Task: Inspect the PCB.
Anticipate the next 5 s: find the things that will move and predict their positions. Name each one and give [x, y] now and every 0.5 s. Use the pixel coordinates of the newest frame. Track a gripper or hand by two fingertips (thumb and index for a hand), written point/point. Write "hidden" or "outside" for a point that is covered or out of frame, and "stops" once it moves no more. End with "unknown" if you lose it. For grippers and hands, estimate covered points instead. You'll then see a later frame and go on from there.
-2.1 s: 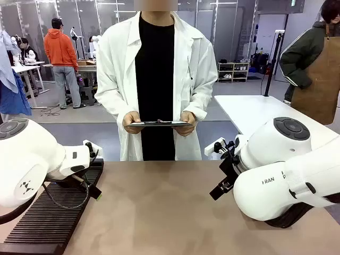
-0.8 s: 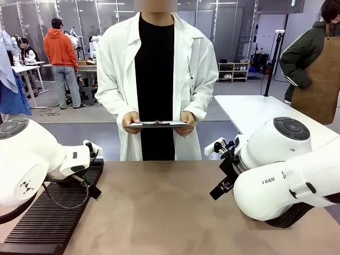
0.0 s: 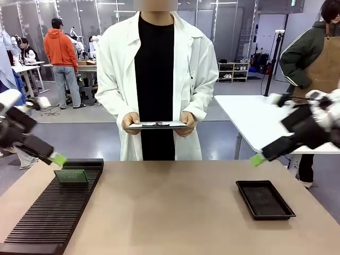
robot's left gripper: [64, 164]/[54, 162] [20, 147]/[20, 155] [2, 160]/[9, 173] [2, 162]/[8, 175] [1, 162]/[7, 176] [20, 152]/[12, 151] [41, 162]/[37, 143] [40, 163]/[39, 142] [41, 165]/[42, 144] [48, 170]/[58, 150] [50, 176]/[60, 159]
robot's right gripper: [267, 159]/[253, 163] [311, 160]/[310, 154] [321, 164]/[330, 154] stops

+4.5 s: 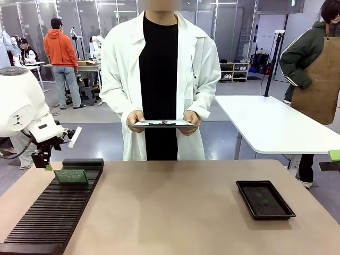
green circuit board: [71, 176] [71, 176] [71, 176] [71, 176] [71, 176] [70, 170] [66, 160] [63, 155] [68, 154] [74, 152] [100, 144]
hand on the right: [186, 121]/[178, 128] [187, 121]/[179, 129] [187, 122]/[179, 129] [187, 123]/[180, 130] [187, 123]/[180, 131] [188, 123]/[180, 130] [187, 122]/[179, 129] [186, 121]/[178, 128] [186, 120]/[178, 126] [180, 117]/[174, 126] [179, 118]/[173, 124]
robot's left gripper: [48, 170]/[58, 150] [50, 176]/[60, 159] [58, 182]/[65, 168] [58, 184]/[63, 174] [58, 180]/[59, 178] [58, 177]/[59, 177] [48, 163]/[49, 162] [55, 167]/[55, 167] [63, 168]/[63, 168] [66, 166]/[67, 166] [100, 152]/[100, 152]

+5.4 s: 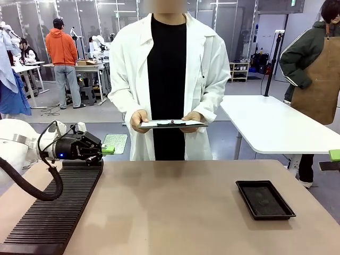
green circuit board: [114, 144] [116, 144] [116, 144] [116, 144] [116, 144] [116, 144] [116, 144] [116, 144] [116, 143] [123, 133] [158, 97]
clipboard with white paper: [172, 124] [172, 124] [173, 122] [172, 121] [172, 119] [182, 118] [182, 119] [182, 119] [183, 124] [180, 131] [179, 131]
dark red pen: [172, 122] [173, 123] [174, 120] [173, 120] [174, 118] [185, 116] [185, 116] [184, 117] [185, 123] [181, 131] [180, 132]
hand on the left: [146, 121]/[150, 129] [148, 121]/[150, 129] [150, 118]/[153, 127] [149, 117]/[152, 126] [144, 116]/[147, 124] [121, 126]/[132, 129] [114, 132]/[124, 131] [112, 136]/[120, 131] [112, 135]/[121, 130] [117, 126]/[125, 123] [142, 92]/[149, 97]
hand on the right: [182, 119]/[180, 128] [185, 120]/[184, 130] [187, 117]/[185, 127] [187, 116]/[185, 126] [189, 115]/[186, 125] [193, 113]/[188, 123] [192, 113]/[188, 123] [192, 113]/[188, 123] [195, 117]/[193, 127] [195, 123]/[197, 130] [195, 123]/[198, 131]
robot's left gripper: [115, 151]/[115, 151] [117, 150]/[117, 151] [117, 150]/[117, 151] [117, 150]/[117, 151] [117, 150]/[117, 151] [117, 150]/[117, 151] [117, 150]/[117, 151] [117, 150]/[117, 151] [117, 150]/[117, 151] [114, 144]/[116, 157] [111, 142]/[113, 160]

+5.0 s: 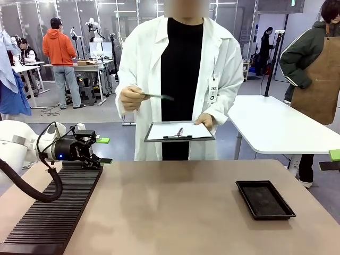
green circuit board: [158, 97] [179, 95] [184, 97] [185, 99] [184, 97] [185, 96] [185, 94] [189, 90] [203, 98] [197, 118] [196, 122]
clipboard with white paper: [179, 131] [178, 126] [178, 126] [179, 127] [180, 127] [182, 126] [183, 126] [186, 126] [187, 127] [187, 129] [186, 130]
dark red pen: [180, 132] [179, 126] [179, 126] [180, 126] [182, 127] [183, 126] [184, 126] [187, 125] [188, 126] [187, 129] [186, 129]
hand on the left: [142, 92]/[149, 97] [166, 92]/[169, 97] [171, 94]/[175, 99] [173, 96]/[177, 98] [172, 92]/[176, 96] [172, 90]/[176, 93] [174, 87]/[176, 91] [178, 82]/[180, 87] [189, 91]/[193, 95] [189, 116]/[190, 121] [187, 119]/[188, 124]
robot's left gripper: [111, 142]/[113, 160] [109, 141]/[112, 162] [109, 141]/[112, 162] [109, 141]/[112, 162] [97, 133]/[102, 155] outside/[5, 162] outside outside outside outside outside

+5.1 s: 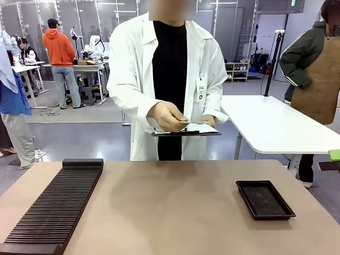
green circuit board: [195, 122] [197, 122] [199, 122] [201, 122] [202, 124] stops
clipboard with white paper: [185, 130] [188, 130] [190, 130] [192, 130] [191, 131] [192, 132] [193, 132] [194, 130] [194, 130] [192, 131] [187, 132]
dark red pen: [186, 129] [188, 129] [191, 129] [193, 130] [192, 131] [192, 132] [193, 131] hidden hidden hidden [188, 133]
hand on the right: [199, 123]/[199, 133] [201, 123]/[202, 133] [203, 123]/[204, 133] [206, 123]/[207, 132] [205, 123]/[206, 133] [205, 124]/[207, 134] [206, 123]/[208, 133] [207, 122]/[209, 132] [207, 121]/[208, 131] [204, 122]/[205, 131] [199, 121]/[200, 132]
robot's right gripper: [320, 166]/[330, 156] [319, 165]/[328, 154] [282, 133]/[288, 106] [246, 120]/[248, 88] [222, 131]/[221, 100] [205, 138]/[203, 116] [199, 132]/[199, 125] [199, 130]/[199, 128] stops

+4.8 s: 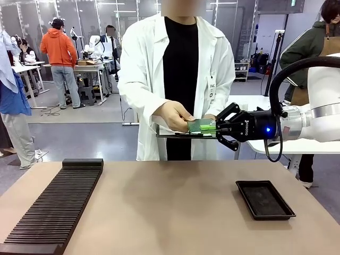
green circuit board: [202, 126] [202, 125] [202, 125] [202, 126] [231, 143] [254, 163] [261, 178] [260, 186] [259, 192] [259, 197] [259, 199]
clipboard with white paper: [190, 132] [183, 133] [177, 134] [174, 135] [168, 134] [169, 131] [173, 129] [179, 125] [184, 124] [179, 127] [167, 126]
dark red pen: [191, 132] [184, 135] [179, 135] [176, 137] [167, 134] [169, 119] [173, 110] [179, 106] [180, 105] [173, 107] [161, 107]
hand on the left: [193, 119]/[192, 127] [194, 119]/[192, 126] [179, 106]/[184, 140] [156, 112]/[168, 134] [167, 127]/[166, 135] [174, 119]/[171, 123] [176, 110]/[175, 115] [182, 107]/[180, 112] [183, 106]/[181, 111] [175, 109]/[173, 115] [164, 109]/[162, 114]
hand on the right: [202, 122]/[203, 132] [195, 121]/[196, 132] [189, 122]/[191, 132] [187, 123]/[190, 133] [184, 122]/[188, 132] [187, 122]/[190, 132] [191, 122]/[194, 131] [196, 119]/[196, 129] [200, 119]/[200, 130] [196, 121]/[198, 130] [186, 121]/[186, 129]
robot's right gripper: [200, 131]/[200, 130] [200, 131]/[200, 130] [200, 131]/[200, 130] [201, 132]/[201, 131] [228, 150]/[227, 149] [263, 175]/[262, 175] [265, 190]/[264, 190] [264, 195]/[263, 194] [267, 204]/[256, 198] [270, 203]/[255, 196] [284, 198]/[261, 190]

